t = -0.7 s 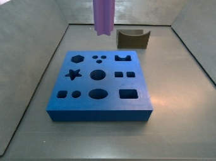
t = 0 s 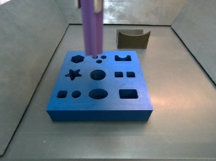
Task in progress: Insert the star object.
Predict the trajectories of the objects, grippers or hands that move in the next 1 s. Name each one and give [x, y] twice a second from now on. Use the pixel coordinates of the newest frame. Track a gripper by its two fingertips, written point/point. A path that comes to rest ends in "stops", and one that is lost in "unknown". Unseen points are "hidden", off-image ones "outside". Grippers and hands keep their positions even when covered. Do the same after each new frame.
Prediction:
purple star peg: [93, 24] [73, 40] [68, 45]
robot gripper: [98, 13]/[80, 8] [75, 33]/[61, 28] [69, 39]/[56, 32]

